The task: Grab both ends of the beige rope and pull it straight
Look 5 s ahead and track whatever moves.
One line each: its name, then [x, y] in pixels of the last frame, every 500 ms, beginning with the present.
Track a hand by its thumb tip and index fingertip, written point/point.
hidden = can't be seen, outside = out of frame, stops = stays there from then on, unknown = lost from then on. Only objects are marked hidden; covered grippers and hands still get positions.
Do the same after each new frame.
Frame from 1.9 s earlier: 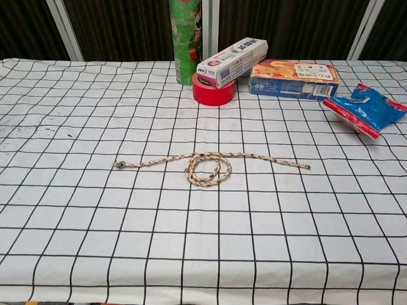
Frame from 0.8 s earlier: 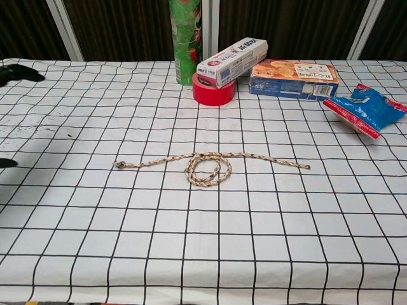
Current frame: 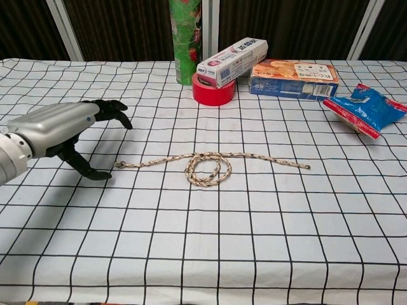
beige braided rope: [209, 166] [209, 166] [209, 166] [209, 166] [208, 166] [208, 165] [207, 165] [202, 164] [200, 164] stops
left robot hand: [111, 176]/[130, 128] [132, 174]/[143, 142] [134, 169]/[140, 151] [132, 165]/[136, 156] [132, 164]/[134, 159] [131, 161]/[130, 158] [128, 153]/[127, 151] [121, 149]/[120, 146] [118, 149]/[118, 146] [118, 149]/[118, 146] [115, 145]/[114, 142]
right robot hand: outside outside outside outside outside outside outside outside [368, 154]/[353, 119] [328, 159]/[315, 128] [300, 163]/[291, 139]

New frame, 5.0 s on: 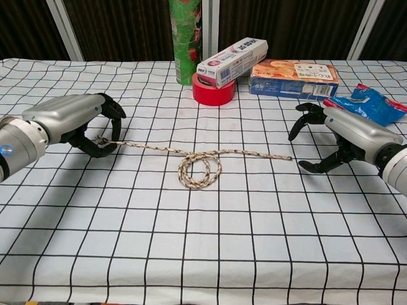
beige braided rope: [197, 163] [196, 163] [195, 163] [195, 163] [195, 163] [195, 163] [195, 163] [195, 159] [204, 153] [209, 153] [211, 159]
left robot hand: [115, 145]/[114, 142] [115, 145]/[114, 142] [112, 144]/[111, 141] [112, 145]/[111, 142] [112, 146]/[111, 143] [112, 146]/[111, 143] [110, 144]/[109, 140] [95, 137]/[94, 133] [69, 132]/[69, 128] [44, 127]/[42, 124] [24, 125]/[22, 121]
right robot hand: [300, 163]/[291, 139] [284, 161]/[275, 140] [274, 161]/[268, 145] [272, 158]/[267, 148] [272, 157]/[269, 152] [273, 157]/[271, 154] [276, 152]/[274, 149] [291, 144]/[289, 140] [340, 142]/[337, 139] [381, 149]/[379, 145] outside

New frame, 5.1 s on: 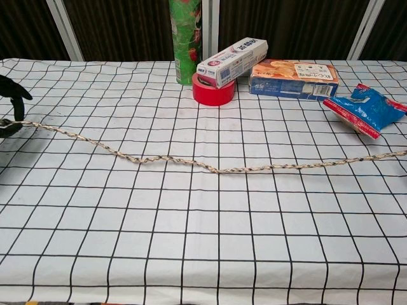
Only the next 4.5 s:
beige braided rope: [211, 160] [211, 159] [212, 162] [213, 163] [215, 167] stops
left robot hand: [20, 125]/[19, 121] [20, 133]/[18, 130] [24, 141]/[22, 138] [26, 150]/[25, 147] [30, 157]/[28, 153] [30, 159]/[28, 155] [30, 160]/[34, 150] [19, 144]/[29, 119] [4, 124]/[14, 90] outside

